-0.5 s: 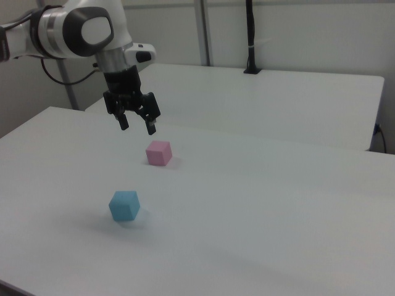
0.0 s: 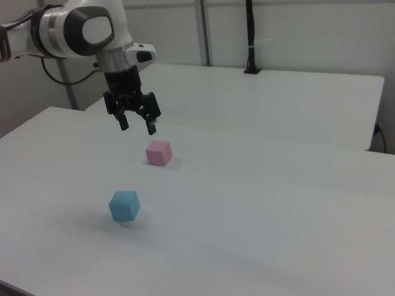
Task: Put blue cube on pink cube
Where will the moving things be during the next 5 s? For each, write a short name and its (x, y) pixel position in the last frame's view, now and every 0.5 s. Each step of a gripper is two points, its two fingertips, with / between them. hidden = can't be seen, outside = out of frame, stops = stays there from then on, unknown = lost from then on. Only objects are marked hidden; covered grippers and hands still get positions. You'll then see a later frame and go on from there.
blue cube: (125, 205) (125, 205) (125, 205) (126, 195) (131, 169) (135, 143) (148, 133) (151, 134) (151, 138) stops
robot gripper: (125, 129)/(152, 133) (116, 158)/(145, 160) (108, 187)/(138, 187) (106, 194)/(135, 194) (113, 167)/(138, 170) (121, 140)/(141, 146) (135, 129)/(152, 137) (138, 130)/(154, 138) (137, 134)/(154, 140) (130, 134)/(150, 137) (112, 124)/(135, 130)

